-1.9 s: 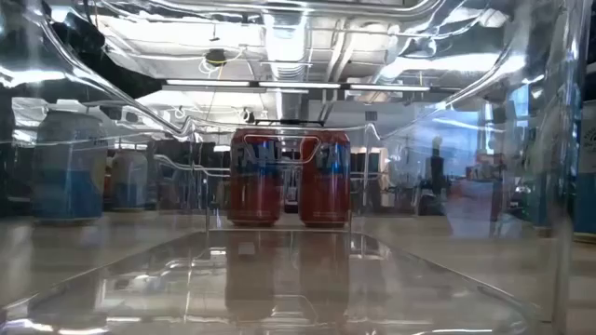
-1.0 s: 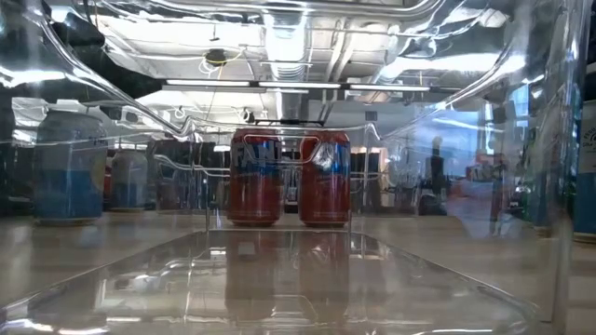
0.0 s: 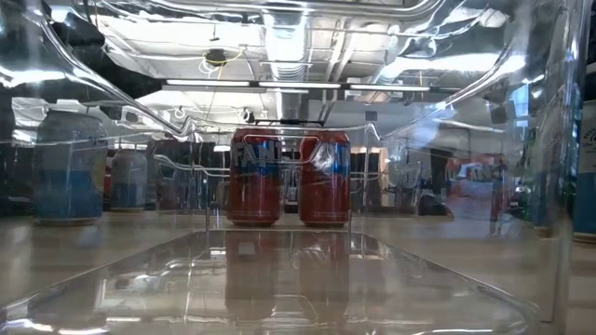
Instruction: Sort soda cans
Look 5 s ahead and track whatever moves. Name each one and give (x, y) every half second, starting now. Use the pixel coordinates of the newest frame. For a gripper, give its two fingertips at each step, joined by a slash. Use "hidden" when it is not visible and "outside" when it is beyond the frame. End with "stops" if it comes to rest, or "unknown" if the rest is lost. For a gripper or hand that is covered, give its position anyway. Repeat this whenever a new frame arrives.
robot's left gripper: (159, 95)/(159, 95) (159, 95)/(159, 95) (160, 91)/(160, 91) (160, 80)/(160, 80) (158, 85)/(158, 85) (156, 61)/(156, 61) (157, 60)/(161, 57) (145, 69)/(162, 67) (129, 101)/(146, 103) (125, 110)/(144, 112) (129, 128)/(155, 128)
robot's right gripper: (482, 92)/(481, 93) (481, 87)/(480, 87) (476, 17)/(476, 17) (458, 68)/(458, 68) (464, 79)/(465, 79) (466, 59)/(467, 61) (466, 26)/(465, 46) (452, 49)/(458, 78) (430, 51)/(440, 80) (422, 62)/(434, 89) (421, 58)/(432, 88)

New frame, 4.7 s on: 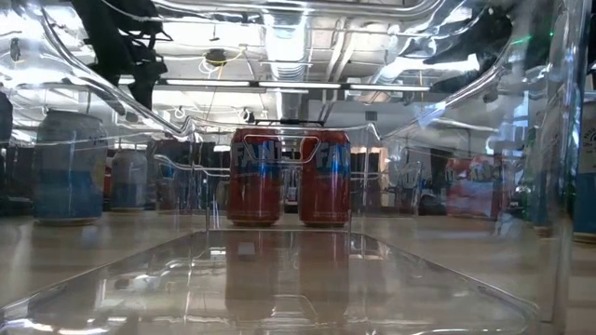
white and blue soda can: (129, 180) (129, 180) (129, 180) (129, 180) (129, 180) (129, 180) (129, 180) (129, 180) (129, 180) (130, 178) (138, 161)
robot's left gripper: (124, 112)/(148, 114) (132, 139)/(158, 140) (141, 110)/(167, 115) (124, 120)/(151, 129) (124, 132)/(150, 143) (121, 132)/(155, 143) (111, 134)/(150, 146) (106, 154)/(144, 164) (106, 157)/(144, 165) (108, 163)/(138, 169) (119, 138)/(148, 144)
robot's right gripper: (421, 61)/(433, 90) (421, 52)/(430, 84) (421, 44)/(430, 77) (421, 43)/(430, 75) (421, 47)/(430, 79) (421, 48)/(430, 80) (421, 49)/(430, 81) (421, 47)/(430, 79) stops

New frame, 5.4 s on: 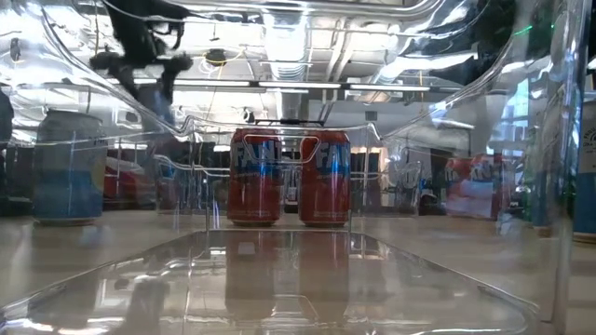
white and blue soda can: (155, 119) (194, 131) (206, 163) (202, 181) stops
robot's left gripper: (144, 96)/(170, 97) (184, 108)/(206, 110) (187, 141)/(208, 148) (187, 157)/(210, 162) (185, 156)/(212, 162) (192, 133)/(218, 139) (174, 82)/(189, 77) (163, 57)/(168, 39) (130, 79)/(114, 68) (104, 86)/(68, 68) (106, 86)/(75, 79)

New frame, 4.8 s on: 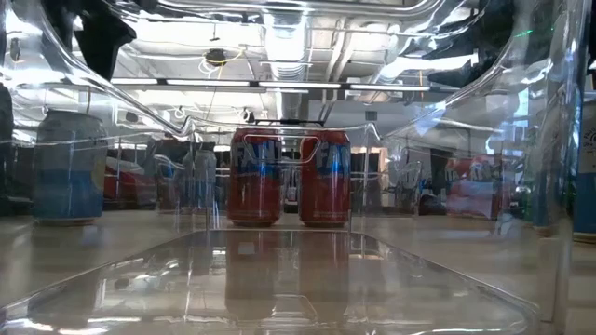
white and blue soda can: (70, 168) (70, 168) (70, 168) (74, 168) (157, 118) (197, 95) (197, 124) (195, 142) (185, 162) (171, 176) (171, 178)
robot's left gripper: (105, 86)/(71, 78) (90, 106)/(56, 106) (89, 138)/(51, 144) (98, 136)/(74, 142) (159, 97)/(155, 97) (184, 83)/(196, 83) (184, 109)/(198, 115) (187, 124)/(201, 132) (165, 141)/(179, 151) (163, 153)/(178, 163) (161, 144)/(175, 156)

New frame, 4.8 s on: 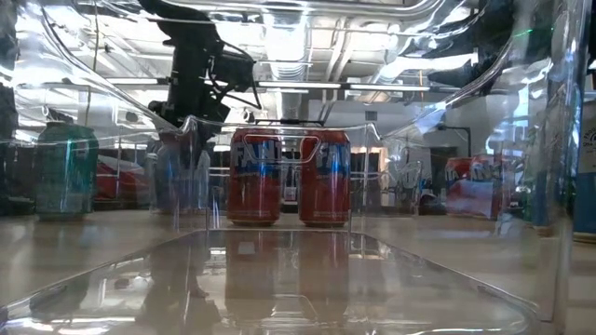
white and blue soda can: (577, 169) (577, 169) (577, 169) (577, 169) (577, 169) (577, 169) (577, 169) (571, 161) (464, 108) (372, 92) (304, 101)
robot's left gripper: (163, 152)/(178, 163) (178, 119)/(190, 130) (206, 66)/(217, 67) (238, 57)/(249, 51) (250, 55)/(262, 45) (249, 58)/(261, 47) (248, 55)/(262, 47) (238, 40)/(253, 33) (210, 19)/(223, 6) (206, 30)/(218, 22) (191, 55)/(205, 50)
robot's right gripper: (421, 51)/(428, 80) (422, 48)/(429, 78) (444, 16)/(437, 62) outside/(481, 61) (584, 43)/(562, 90) outside outside/(594, 135) outside/(576, 124) (471, 75)/(460, 89) (374, 70)/(377, 79) (299, 81)/(305, 85)

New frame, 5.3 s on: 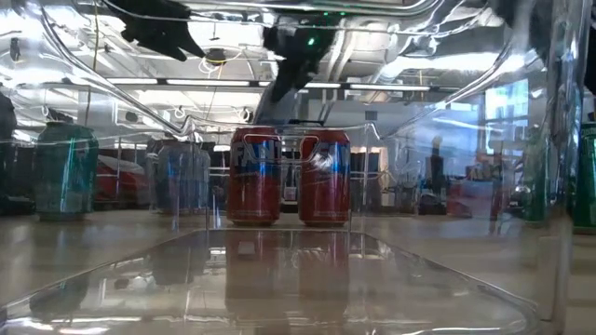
white and blue soda can: (277, 111) (271, 134) (274, 152) (272, 173) (270, 180) hidden hidden hidden hidden hidden hidden
robot's left gripper: (185, 59)/(201, 56) (181, 63)/(199, 62) (200, 104)/(216, 107) (202, 110)/(218, 113) (202, 110)/(217, 114) (204, 113)/(219, 115) (213, 109)/(226, 110) (214, 109)/(228, 109) (202, 119)/(216, 120) (212, 110)/(227, 110) (222, 106)/(237, 103)
robot's right gripper: (277, 105)/(285, 106) (270, 122)/(277, 126) (271, 131)/(278, 135) (271, 161)/(276, 164) (266, 166)/(273, 170) (264, 145)/(272, 152) (274, 90)/(282, 103) (303, 27)/(309, 42) (297, 22)/(300, 28) (318, 34)/(320, 38) (346, 35)/(347, 39)

